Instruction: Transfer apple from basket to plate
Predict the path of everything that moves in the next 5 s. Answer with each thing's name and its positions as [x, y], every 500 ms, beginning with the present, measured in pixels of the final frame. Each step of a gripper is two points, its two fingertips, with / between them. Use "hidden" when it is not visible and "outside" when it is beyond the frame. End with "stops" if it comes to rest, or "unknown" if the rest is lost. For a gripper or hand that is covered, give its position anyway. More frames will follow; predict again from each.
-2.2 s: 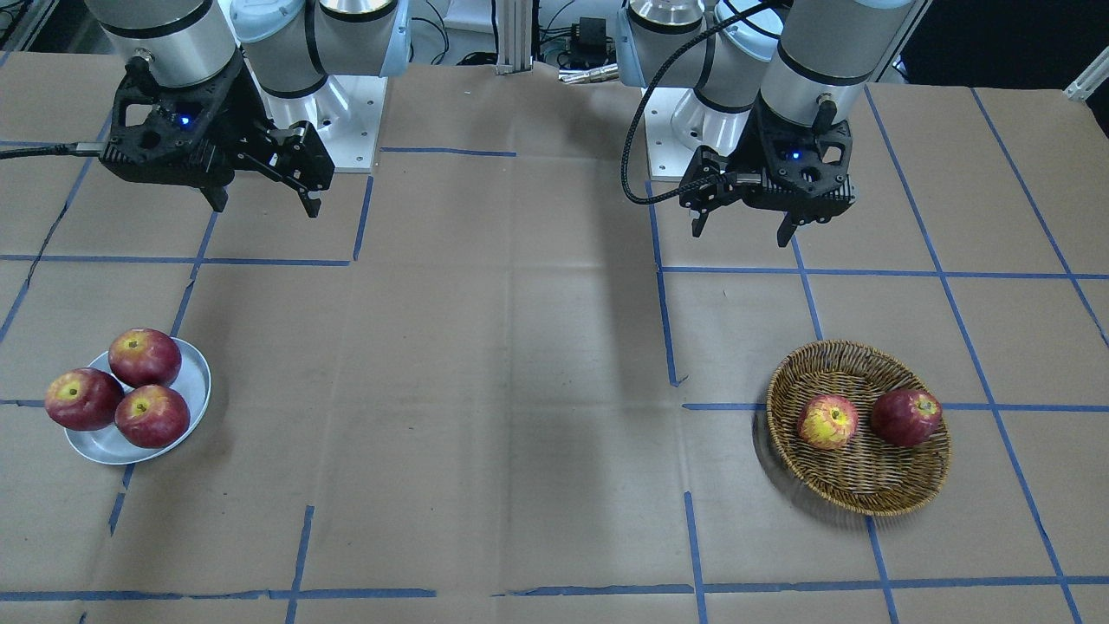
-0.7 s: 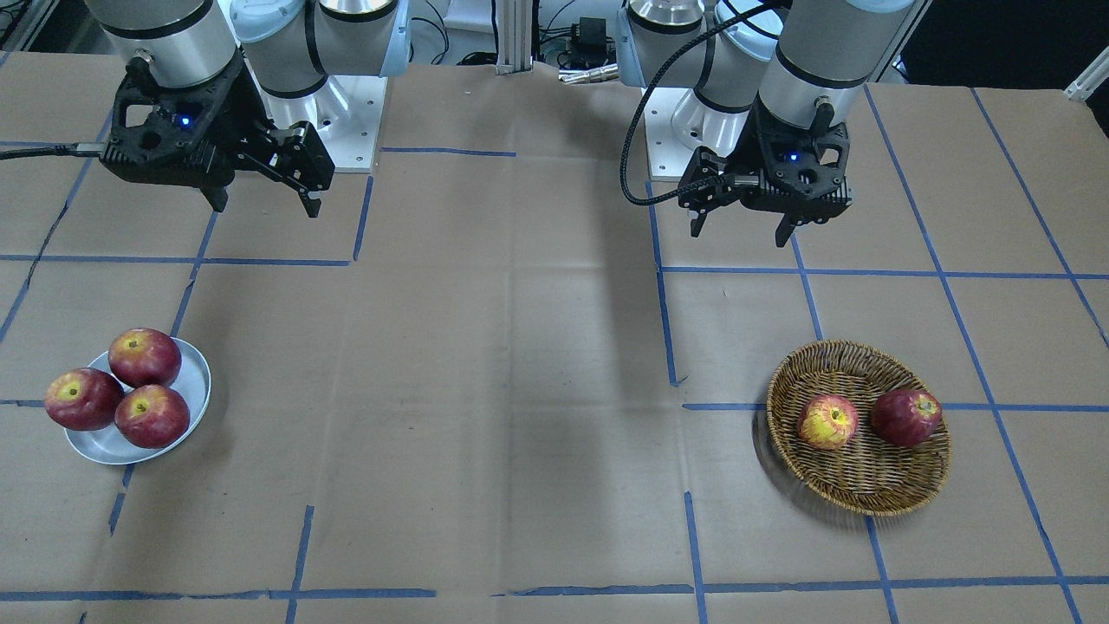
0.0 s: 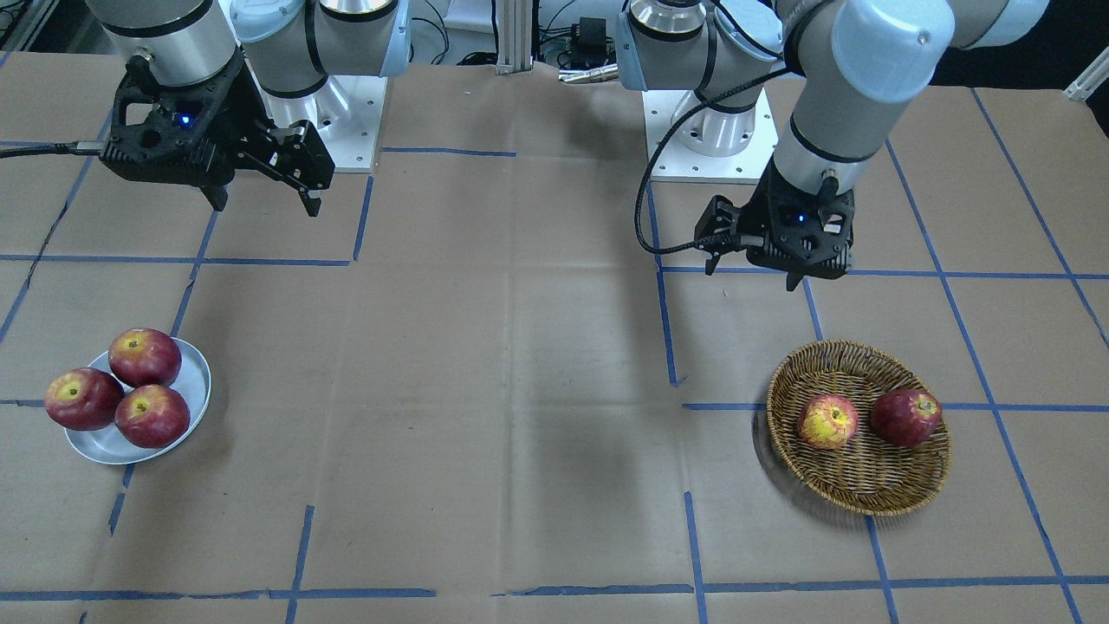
yellow-red apple: [828, 421] [828, 421] [828, 421] [828, 421] [828, 421] [827, 424] [824, 428] [757, 411] [644, 378] [577, 371] [539, 379]
robot's left gripper: [785, 283]/[712, 268] [841, 350]/[773, 331] [876, 400]/[812, 375] [865, 415]/[805, 388] [855, 420]/[798, 393] [848, 427]/[797, 404] [838, 430]/[803, 414] [799, 420]/[761, 408] [667, 376]/[627, 372] [569, 365]/[531, 363] [537, 380]/[500, 377]

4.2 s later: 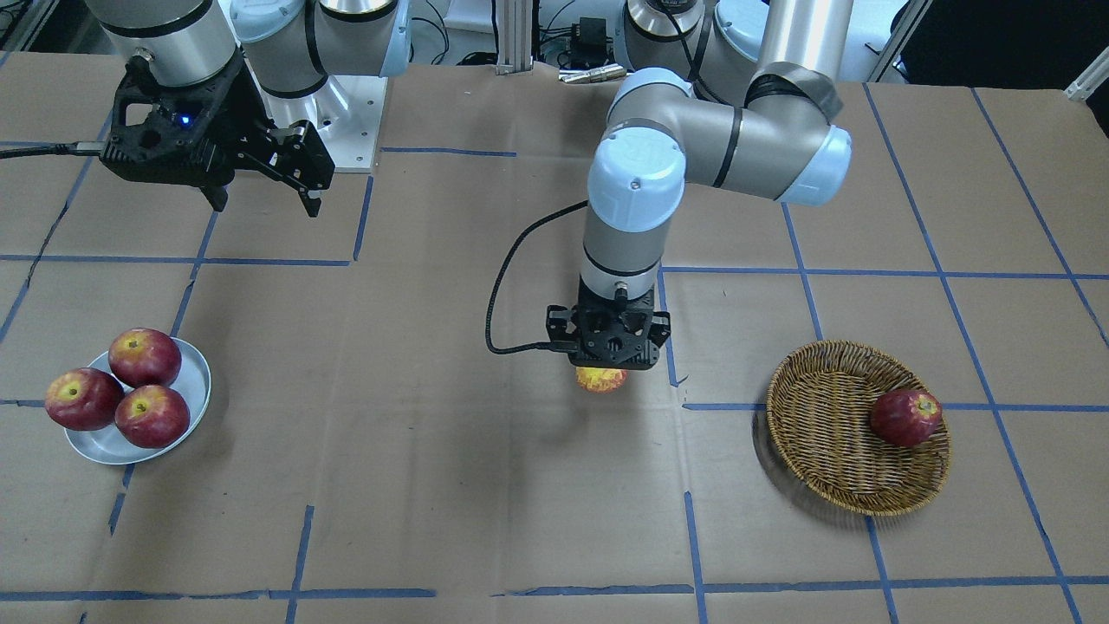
yellow-red apple: [601, 366] [563, 374] [525, 382] [506, 387] stops
robot's left gripper: [622, 364]/[583, 361] [549, 372]/[512, 370] [530, 384]/[495, 382] [526, 387]/[489, 384] [537, 384]/[476, 378] [558, 352]/[491, 345] [655, 288]/[578, 274] [758, 210]/[678, 197] [756, 178]/[678, 162] stops
robot's right gripper: [312, 210]/[227, 204] [312, 210]/[227, 205] [312, 210]/[227, 205] [312, 210]/[227, 205] [312, 210]/[227, 205] [312, 210]/[227, 204] [312, 209]/[227, 204] [313, 206]/[227, 201] [368, 233]/[286, 231] [499, 305]/[425, 303] [532, 362]/[465, 357]

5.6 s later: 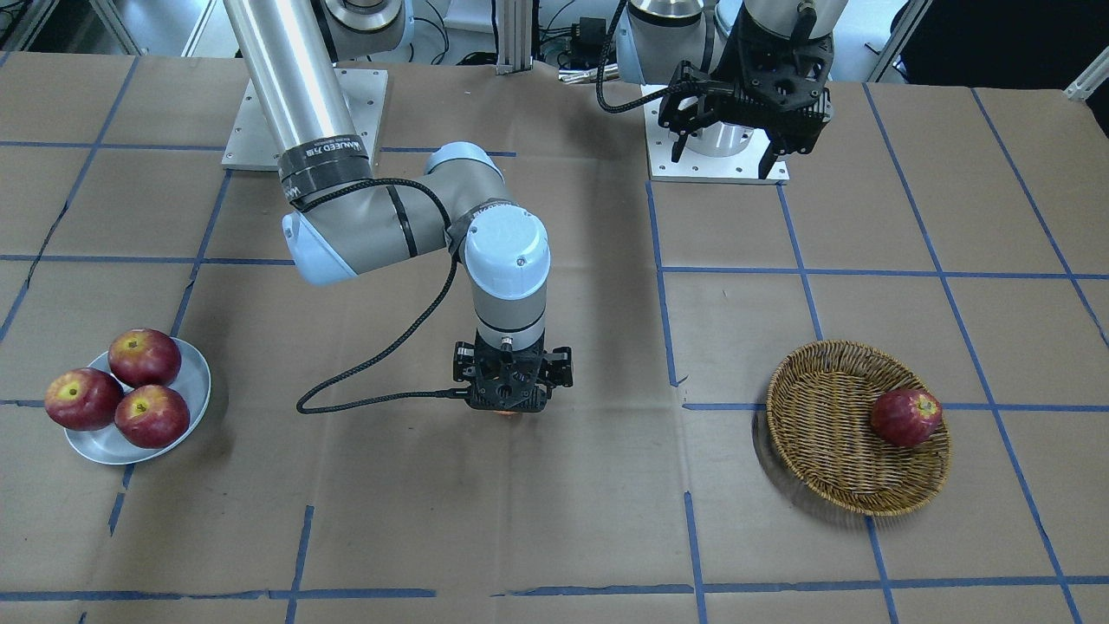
yellow-red apple: [506, 387] hidden hidden [336, 350] [255, 353] [130, 357] [66, 363] [88, 372] [97, 377] stops
robot's right gripper: [545, 388]/[482, 385] [539, 389]/[481, 386] [518, 389]/[481, 387] [394, 355]/[350, 354] [187, 334]/[136, 338] [101, 345]/[53, 353] [112, 373]/[67, 382] [129, 374]/[86, 383] [132, 373]/[80, 384] [121, 364]/[41, 379] [153, 320]/[66, 335]

